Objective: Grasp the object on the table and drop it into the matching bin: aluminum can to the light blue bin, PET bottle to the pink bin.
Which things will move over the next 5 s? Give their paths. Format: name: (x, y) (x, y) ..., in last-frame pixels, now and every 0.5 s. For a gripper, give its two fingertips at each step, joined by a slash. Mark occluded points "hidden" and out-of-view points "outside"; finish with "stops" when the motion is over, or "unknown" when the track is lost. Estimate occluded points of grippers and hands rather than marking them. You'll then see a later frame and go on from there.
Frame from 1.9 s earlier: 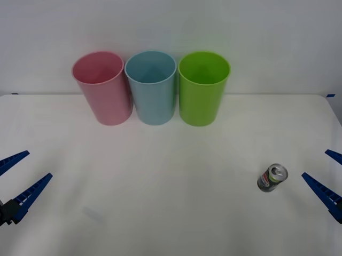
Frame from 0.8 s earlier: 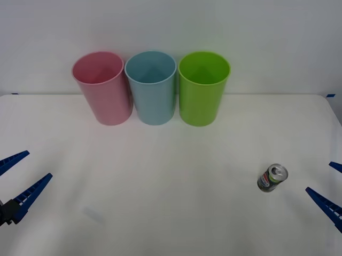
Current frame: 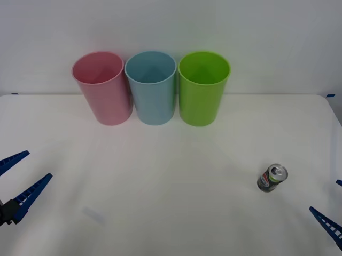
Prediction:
black Pepsi aluminum can: (273, 178) (273, 178) (273, 178) (273, 178) (273, 178) (273, 178) (270, 179) (268, 181) (267, 180) (262, 167) (254, 147)
robot's right gripper: (314, 206)/(339, 182) (302, 213)/(324, 191) (283, 207)/(304, 188) (266, 197)/(289, 180) (254, 188)/(277, 172) (248, 182)/(272, 168) (251, 181)/(270, 168) (259, 175)/(261, 174) (258, 174)/(259, 173) (253, 162)/(255, 160) (243, 143)/(245, 141)

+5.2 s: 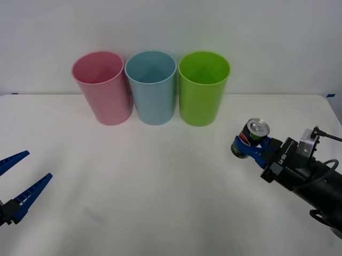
black Pepsi aluminum can: (250, 138) (229, 110) (203, 81) (176, 58) (158, 45) (154, 41) (158, 39) (156, 59) hidden hidden hidden
robot's right gripper: (238, 132)/(239, 130) (216, 104)/(217, 102) (191, 74)/(193, 72) (164, 51)/(166, 49) (147, 39)/(149, 38) (147, 33)/(150, 33) (151, 33)/(153, 32) (145, 35)/(156, 32) (134, 38)/(165, 30) (131, 46)/(163, 37) (157, 72)/(186, 57)

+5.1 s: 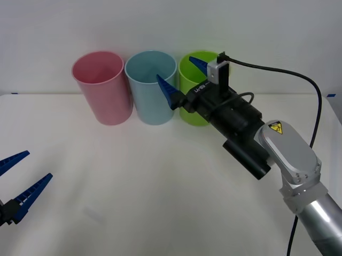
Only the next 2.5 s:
robot's right gripper: (161, 77)/(190, 61) (189, 112)/(217, 92) (216, 134)/(241, 110) (246, 154)/(270, 129) (271, 173)/(296, 148) (290, 190)/(312, 163)

